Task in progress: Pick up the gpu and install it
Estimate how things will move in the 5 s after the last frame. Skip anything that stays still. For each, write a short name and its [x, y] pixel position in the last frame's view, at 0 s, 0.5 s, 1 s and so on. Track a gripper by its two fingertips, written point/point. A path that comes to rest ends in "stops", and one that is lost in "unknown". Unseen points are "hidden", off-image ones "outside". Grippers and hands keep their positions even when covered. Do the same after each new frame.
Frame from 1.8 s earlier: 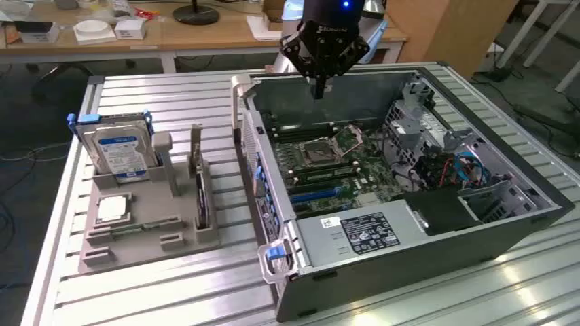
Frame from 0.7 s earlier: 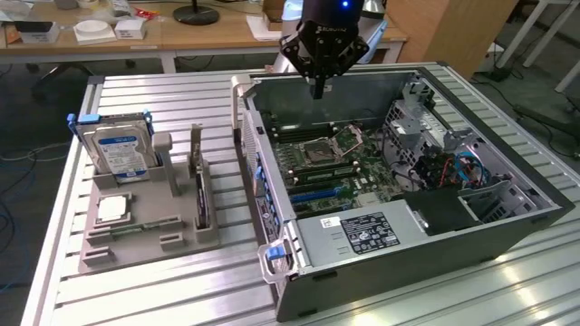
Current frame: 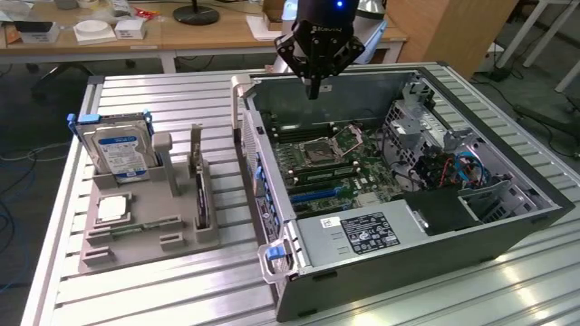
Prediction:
gripper: [311, 96]/[310, 96] [307, 96]/[307, 96] [304, 97]/[304, 97] [301, 97]/[300, 97] [298, 97]/[297, 97] [294, 98]/[294, 98] [290, 98]/[290, 98] [287, 98]/[287, 98] [284, 99]/[284, 99] [280, 99]/[280, 99] [277, 99]/[277, 99]

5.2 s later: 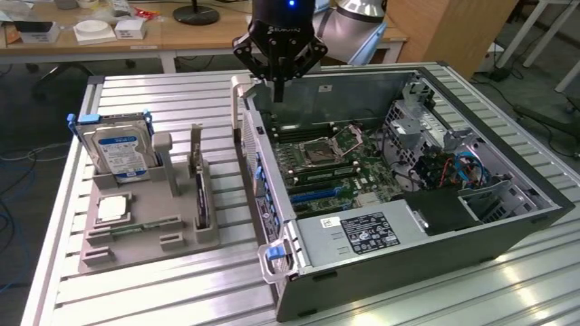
gripper: [276, 99]/[276, 99] [273, 100]/[272, 100] [269, 100]/[269, 100] [266, 100]/[265, 100] [262, 101]/[262, 101] [258, 101]/[258, 101] [255, 102]/[255, 102] [251, 102]/[251, 102] [248, 102]/[248, 102] [244, 103]/[244, 103] [241, 103]/[240, 103]

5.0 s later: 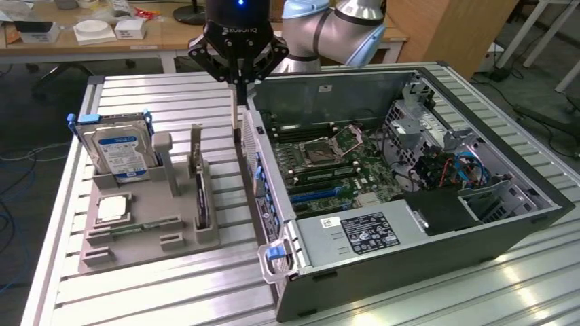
gripper: [241, 103]/[240, 103] [237, 103]/[237, 103] [233, 104]/[233, 104] [229, 104]/[229, 104] [225, 105]/[225, 105] [221, 105]/[221, 105] [217, 105]/[217, 105] [213, 106]/[213, 106] [209, 106]/[209, 106] [205, 107]/[204, 107] [200, 107]/[200, 107]

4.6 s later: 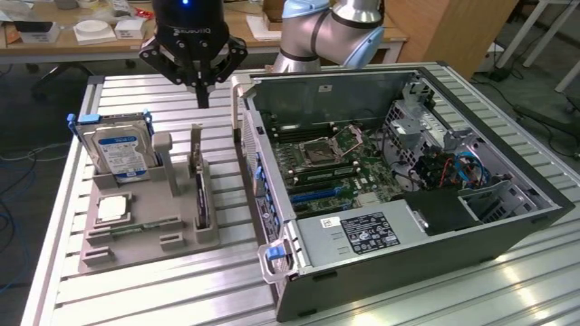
gripper: [204, 107]/[204, 107] [199, 107]/[198, 107] [193, 108]/[193, 108] [188, 108]/[188, 108] [183, 109]/[183, 109] [179, 109]/[179, 109] [175, 110]/[175, 110] [174, 110]/[174, 110] [174, 110]/[174, 110] [175, 110]/[173, 110] [183, 109]/[165, 110]

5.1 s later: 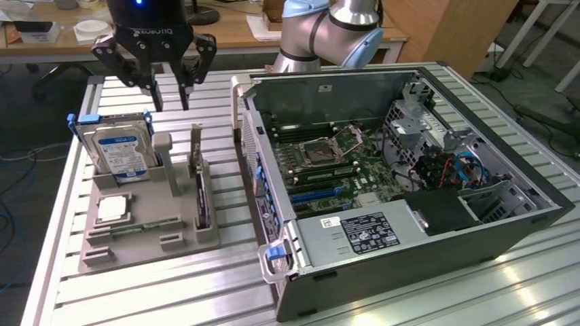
gripper: [184, 109]/[164, 110] [190, 107]/[157, 110] [196, 105]/[150, 108] [197, 107]/[149, 110] [198, 112]/[149, 117] [200, 117]/[152, 123] [202, 122]/[155, 129] [205, 127]/[158, 133] [206, 131]/[160, 138] [207, 135]/[161, 142] [208, 139]/[163, 145]

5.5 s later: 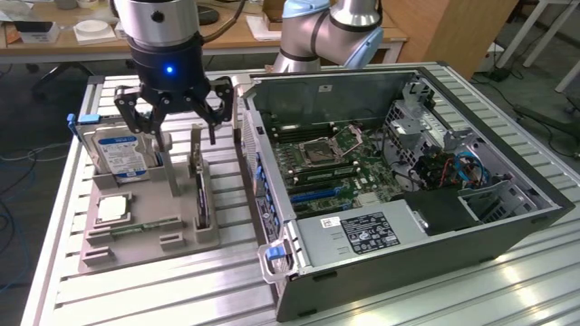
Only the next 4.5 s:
gripper: [211, 142]/[167, 149] [213, 145]/[169, 151] [214, 149]/[171, 155] [215, 153]/[172, 159] [216, 156]/[174, 163] [218, 159]/[176, 166] [219, 163]/[178, 170] [219, 166]/[179, 173] [220, 169]/[180, 176] [220, 172]/[181, 179]

